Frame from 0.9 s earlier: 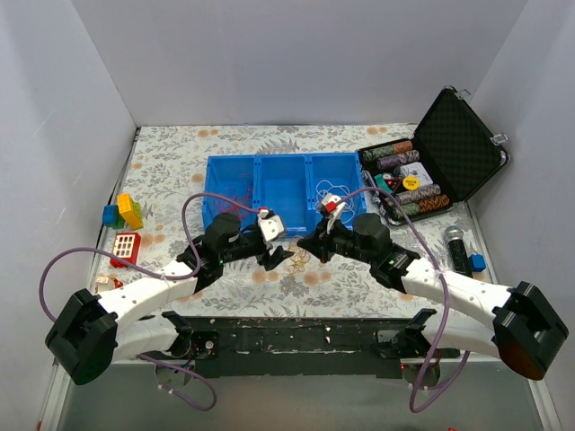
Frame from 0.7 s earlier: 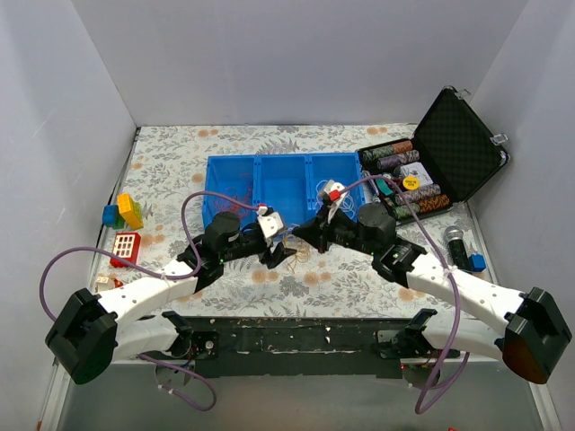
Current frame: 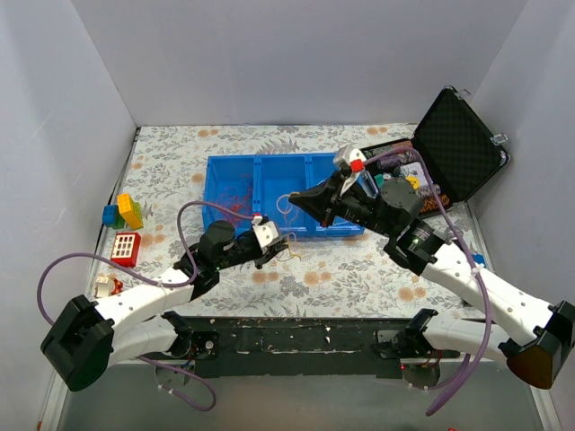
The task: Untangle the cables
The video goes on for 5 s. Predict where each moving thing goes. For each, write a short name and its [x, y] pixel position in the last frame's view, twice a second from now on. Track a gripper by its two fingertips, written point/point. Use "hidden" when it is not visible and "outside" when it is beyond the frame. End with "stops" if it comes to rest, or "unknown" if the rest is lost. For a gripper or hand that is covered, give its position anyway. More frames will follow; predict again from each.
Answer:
thin orange cable: [287, 231] [283, 202] [277, 160] [283, 179] [291, 195] [299, 207] [300, 213] [309, 217] [300, 216] [307, 222] [301, 219]
robot's left gripper: [287, 242]/[289, 246] [280, 255]/[282, 261] [277, 261]/[279, 268] [273, 250]/[277, 264] [278, 201]/[287, 221] [278, 202]/[292, 234] [281, 194]/[296, 230] [279, 182]/[300, 212] [294, 192]/[307, 223] [294, 182]/[302, 193] [295, 185]/[296, 186]
robot's right gripper: [290, 196]/[290, 196] [288, 145]/[288, 145] [292, 90]/[292, 90] [294, 103]/[294, 103] [299, 165]/[299, 165] [303, 171]/[303, 171] [307, 176]/[307, 176] [306, 178]/[306, 178] [306, 179]/[306, 179] [304, 181]/[304, 181] [303, 192]/[304, 190]

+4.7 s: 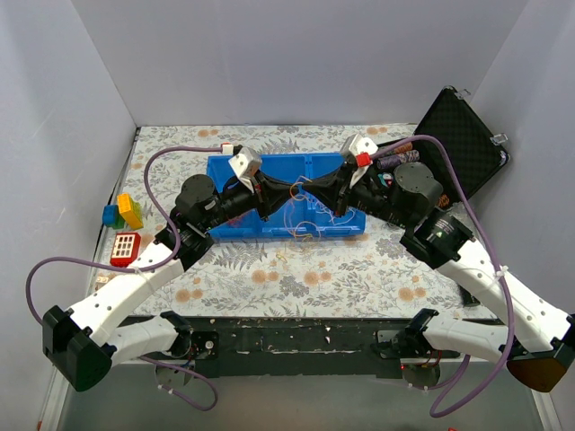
thin orange cable: [300, 221] [301, 218] [301, 215] [298, 216] [295, 219] [292, 224] [290, 228] [289, 225] [283, 206] [278, 193] [280, 202]
robot's left gripper: [298, 187]/[299, 188] [293, 180]/[294, 181] [288, 156]/[290, 158] [285, 141]/[287, 143] [285, 152]/[287, 153] [281, 149]/[296, 162] [239, 119]/[271, 138] [223, 133]/[258, 153] [219, 140]/[255, 159] [193, 130]/[234, 142] [201, 137]/[240, 149]
robot's right gripper: [303, 183]/[303, 183] [306, 198]/[308, 195] [303, 216]/[315, 197] [309, 231]/[321, 216] [317, 233]/[330, 219] [314, 236]/[329, 220] [305, 257]/[321, 242] [304, 251]/[304, 251] [292, 198]/[292, 198] [282, 170]/[282, 170] [276, 182]/[289, 169]

